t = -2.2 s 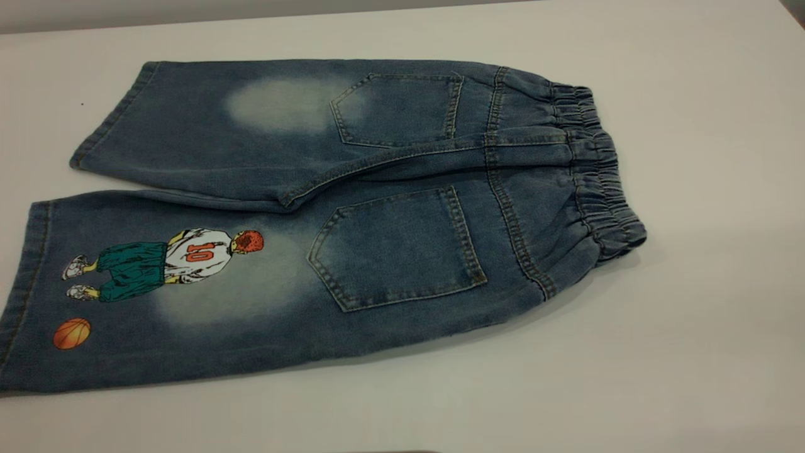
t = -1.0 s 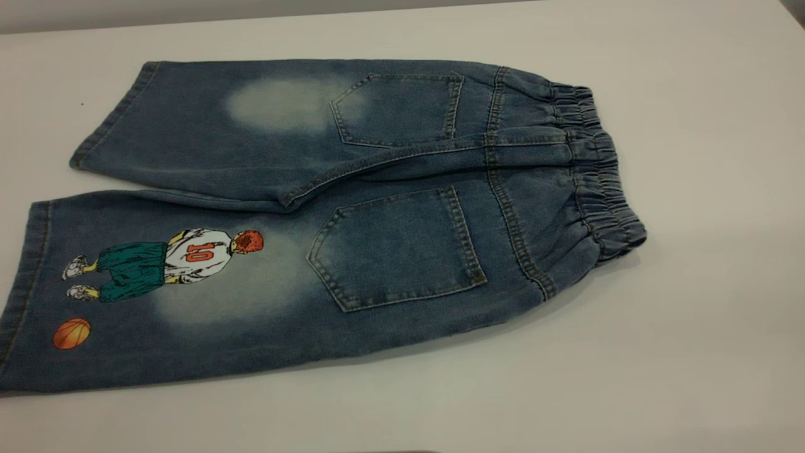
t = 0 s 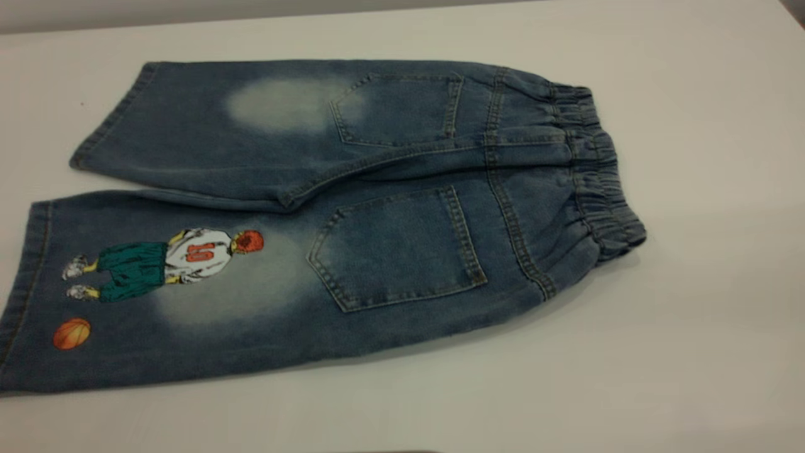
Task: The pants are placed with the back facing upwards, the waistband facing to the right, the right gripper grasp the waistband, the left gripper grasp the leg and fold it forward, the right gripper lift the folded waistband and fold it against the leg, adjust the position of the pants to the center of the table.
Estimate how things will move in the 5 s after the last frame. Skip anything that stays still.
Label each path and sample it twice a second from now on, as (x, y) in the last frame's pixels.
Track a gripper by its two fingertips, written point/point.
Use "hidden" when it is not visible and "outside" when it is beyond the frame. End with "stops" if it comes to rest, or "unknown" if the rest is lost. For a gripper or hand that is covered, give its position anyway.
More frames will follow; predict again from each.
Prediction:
robot's left gripper: outside outside outside outside outside outside outside outside outside outside/(12, 394) outside
robot's right gripper: outside outside (725, 138)/(789, 174) (641, 194)/(690, 234) (605, 234)/(647, 275) (599, 222)/(623, 247) (604, 231)/(607, 233) (604, 233)/(607, 235) (604, 233)/(607, 236) (604, 233)/(607, 236) (586, 208)/(588, 210)

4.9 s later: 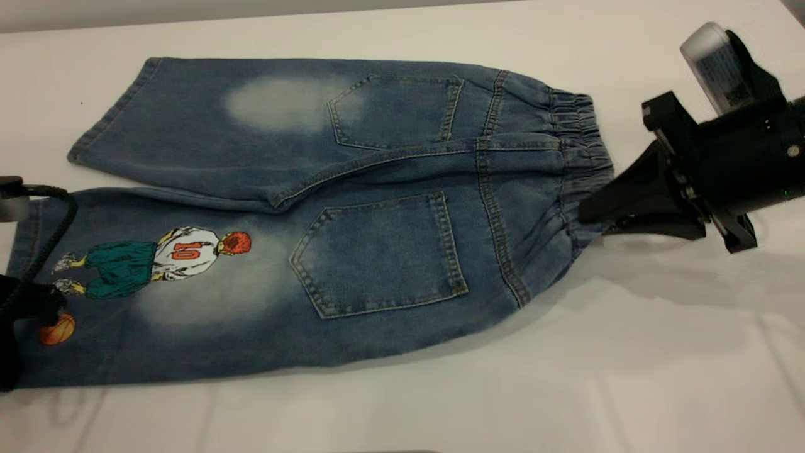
blue denim pants: (308, 218) (308, 170) (318, 124) (331, 104) (345, 101) (347, 102) (348, 102) (348, 101) (348, 98) stops
robot's left gripper: outside outside outside (37, 49)/(42, 49) (124, 63)/(129, 62) (104, 36)/(145, 38) (75, 81)/(130, 84) (207, 116)/(253, 120) (243, 1)/(287, 4) (218, 75)/(261, 83) (236, 69)/(280, 77)
robot's right gripper: (588, 218)/(591, 221) (579, 134)/(581, 137) (571, 32)/(573, 35) outside (589, 26)/(599, 34) (598, 12)/(641, 42) (555, 6)/(580, 44) (530, 11)/(554, 50) (535, 23)/(562, 59) (577, 72)/(617, 98) (565, 106)/(601, 137)

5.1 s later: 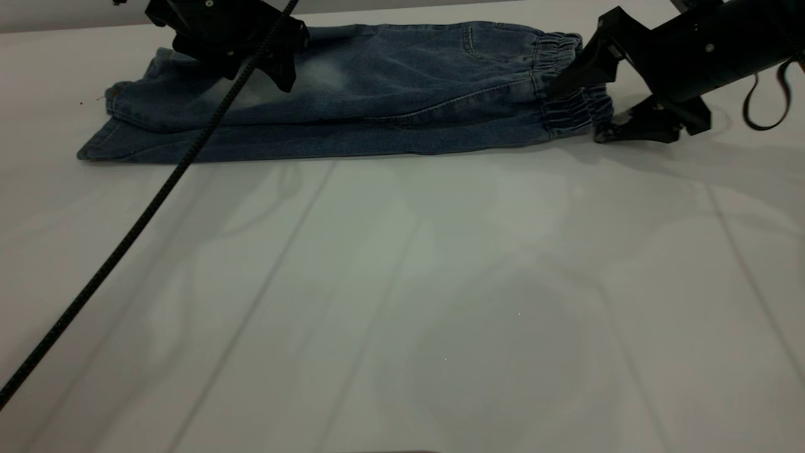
blue denim pants: (348, 94) (333, 92) (324, 88) (349, 78) (353, 77) (366, 87) (384, 98) (382, 106) (369, 122) (364, 129) (364, 130)
robot's left gripper: (240, 69)/(283, 77) (250, 68)/(293, 77) (266, 82)/(308, 89) (318, 104)/(360, 112) (200, 44)/(245, 51) (203, 117)/(246, 123) (282, 122)/(324, 130) outside/(201, 11) outside outside outside/(285, 10)
robot's right gripper: (559, 99)/(593, 131) (552, 99)/(569, 118) (555, 68)/(558, 70) outside outside outside outside outside (302, 19)/(307, 21) (285, 34)/(336, 57) (506, 23)/(551, 38)

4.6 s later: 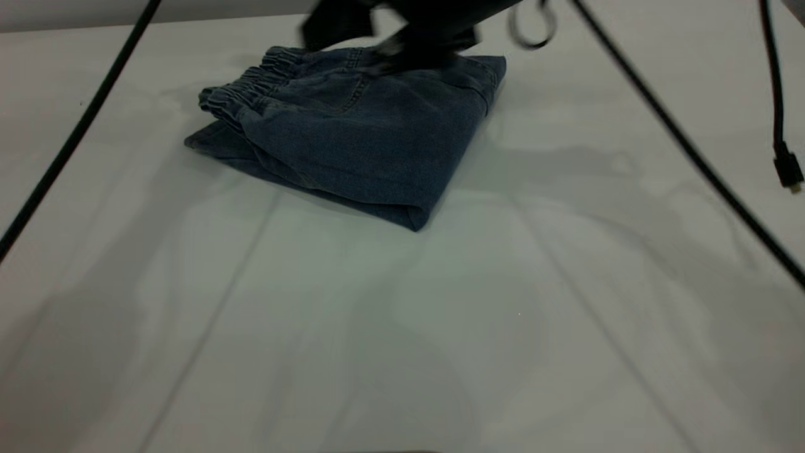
blue denim pants: (364, 130) (364, 130) (365, 130) (383, 127) (395, 125) stops
robot's left gripper: outside (293, 11)/(305, 37) (344, 124)/(343, 153) (389, 129)/(418, 152) (392, 74)/(431, 91) outside outside outside outside outside outside
robot's right gripper: (317, 32)/(367, 53) (534, 31)/(580, 45) (556, 46)/(603, 57) (558, 39)/(605, 49) (558, 3)/(604, 17) outside outside outside outside outside outside

